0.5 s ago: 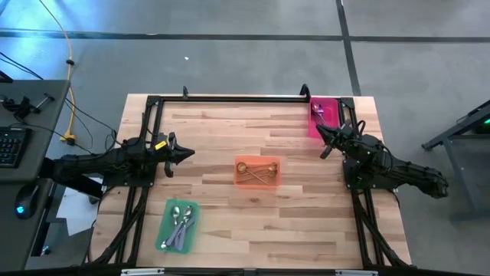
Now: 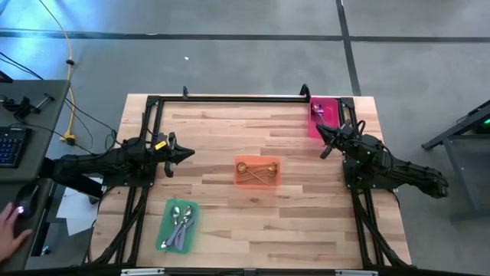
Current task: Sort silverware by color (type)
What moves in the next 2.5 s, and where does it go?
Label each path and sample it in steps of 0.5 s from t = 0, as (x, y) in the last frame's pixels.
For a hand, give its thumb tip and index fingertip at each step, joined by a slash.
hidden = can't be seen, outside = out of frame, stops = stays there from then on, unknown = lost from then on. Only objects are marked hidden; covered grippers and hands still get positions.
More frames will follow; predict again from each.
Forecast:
human hand: (31, 231)/(18, 209) (34, 222)/(24, 201) (36, 214)/(30, 193) stops

